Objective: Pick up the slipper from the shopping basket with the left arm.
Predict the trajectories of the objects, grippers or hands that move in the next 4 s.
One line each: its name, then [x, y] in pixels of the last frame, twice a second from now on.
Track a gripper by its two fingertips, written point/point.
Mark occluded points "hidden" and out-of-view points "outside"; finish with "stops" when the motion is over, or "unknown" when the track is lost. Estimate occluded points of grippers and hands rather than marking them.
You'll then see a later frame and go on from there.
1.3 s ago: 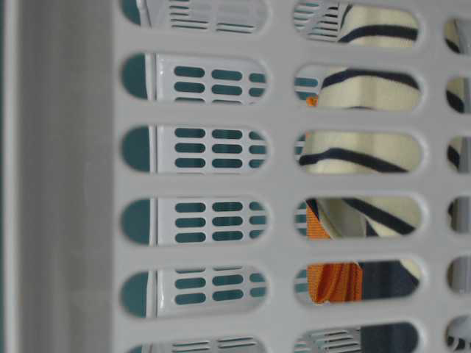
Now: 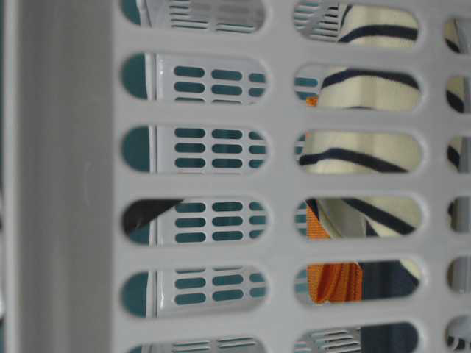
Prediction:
cream and navy striped slipper: [389, 184] [389, 184] [397, 183] [310, 180] [174, 182] [125, 185] stops
black two-finger gripper: [200, 184]/[200, 191] [329, 147]/[329, 158] [373, 159]/[370, 175] [287, 153]/[286, 165] [143, 148]/[143, 158] [92, 150]/[92, 159] [91, 151]/[91, 160] [92, 153]/[92, 162] [92, 156]/[92, 165]

